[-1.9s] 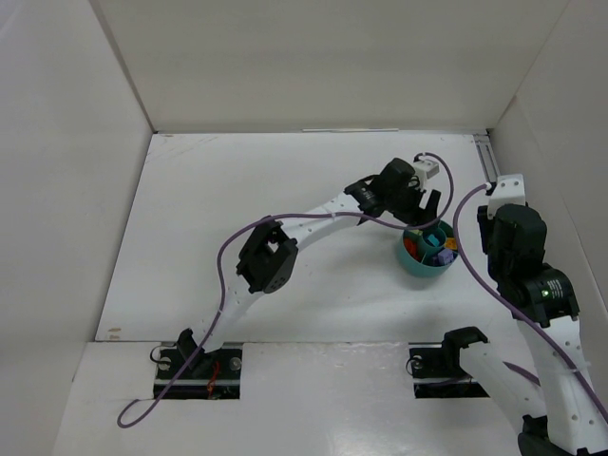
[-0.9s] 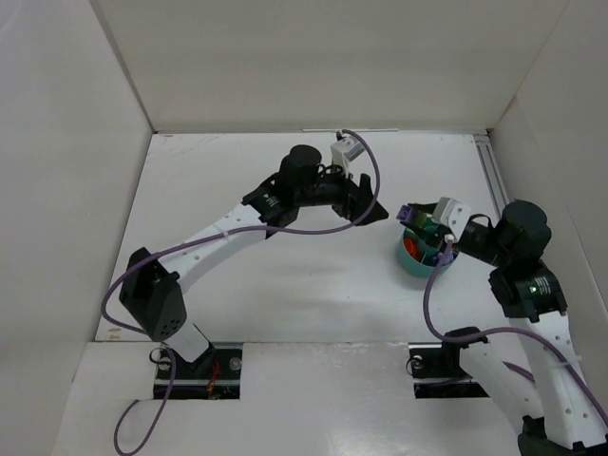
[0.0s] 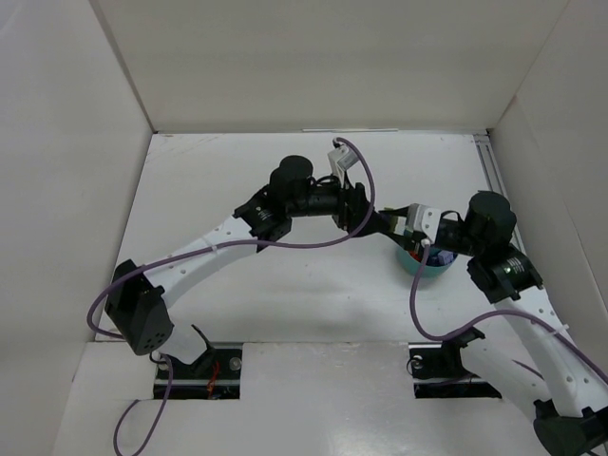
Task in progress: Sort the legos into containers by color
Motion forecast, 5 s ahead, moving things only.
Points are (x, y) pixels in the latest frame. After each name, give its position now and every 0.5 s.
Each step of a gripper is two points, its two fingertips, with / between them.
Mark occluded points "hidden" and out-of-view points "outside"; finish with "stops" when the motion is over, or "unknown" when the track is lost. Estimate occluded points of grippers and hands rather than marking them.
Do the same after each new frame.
lime green lego brick: (395, 222) (393, 220) (377, 250) (394, 287) (417, 302) (426, 311) stops
robot's left gripper: (376, 208)/(389, 225) (381, 210)/(387, 216) (379, 208)/(384, 214) (372, 204)/(378, 209) (351, 189)/(359, 192) (392, 216)/(400, 221) (431, 235)/(441, 239) (434, 235)/(445, 238) (431, 229)/(442, 232) (431, 235)/(442, 238) (431, 238)/(442, 241)
robot's right gripper: (374, 227)/(378, 212) (374, 220)/(379, 205) (373, 220)/(380, 199) (378, 220)/(390, 192) (418, 227)/(452, 204) (475, 231)/(520, 231) (508, 237)/(557, 251) (510, 238)/(560, 251) (504, 238)/(553, 248) stops

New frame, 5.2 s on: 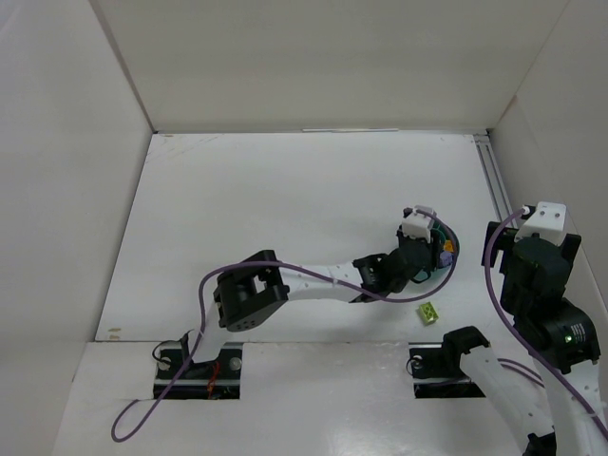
robot's left gripper: (429, 241)/(440, 244) (428, 244)/(439, 247) (430, 249)/(443, 253) (425, 247)/(446, 254) (374, 202)/(413, 208) (285, 210)/(319, 203) (280, 209)/(313, 201) (270, 209)/(304, 199) (263, 208)/(297, 198) (258, 206)/(292, 197) (266, 208)/(300, 204)
robot's right gripper: (503, 239)/(551, 247) (501, 240)/(550, 248) (501, 240)/(550, 248) (502, 240)/(551, 248) (447, 239)/(487, 227) (422, 303)/(453, 290) (406, 310)/(435, 302) (405, 308)/(428, 304) (396, 321)/(422, 316) (391, 313)/(422, 308) (397, 295)/(429, 288)

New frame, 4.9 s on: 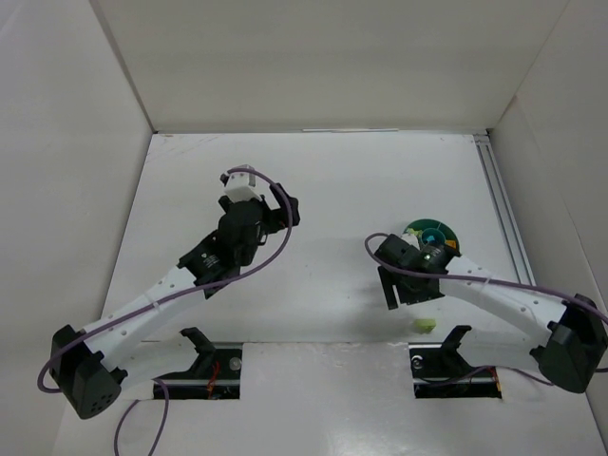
lime green lego brick: (425, 324) (425, 324) (425, 324) hidden hidden hidden (405, 250) (414, 228) (426, 220) (428, 221) (432, 225)
robot's left gripper: (261, 205)/(296, 199) (312, 257)/(340, 275) (397, 314)/(408, 343) (420, 313)/(429, 337) (426, 321)/(430, 334) (426, 320)/(429, 327) (400, 252)/(404, 257) (409, 227)/(413, 232) (424, 218)/(428, 223) (422, 220)/(427, 229) (417, 214)/(431, 233)
robot's right gripper: (397, 305)/(427, 297) (437, 232)/(478, 232) (455, 211)/(497, 208) (454, 208)/(496, 202) (454, 208)/(496, 201) (458, 209)/(501, 203) (479, 217)/(524, 216) (487, 225)/(532, 227) stops

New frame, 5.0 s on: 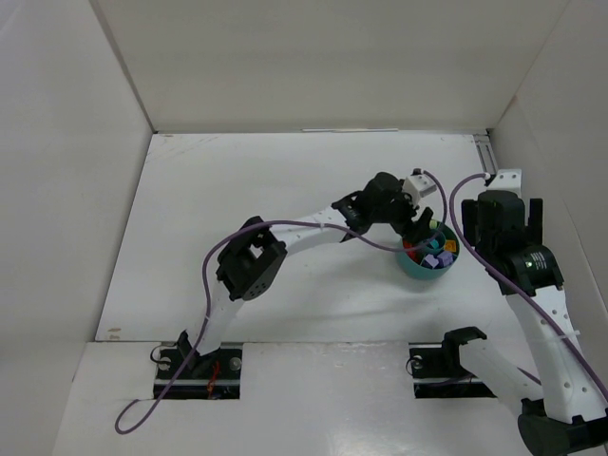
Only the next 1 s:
robot's left gripper: (417, 214)/(431, 233) (319, 172)/(353, 181) (220, 226)/(252, 212)
robot's right gripper: (484, 228)/(529, 229) (446, 215)/(484, 207) (406, 205)/(437, 187)

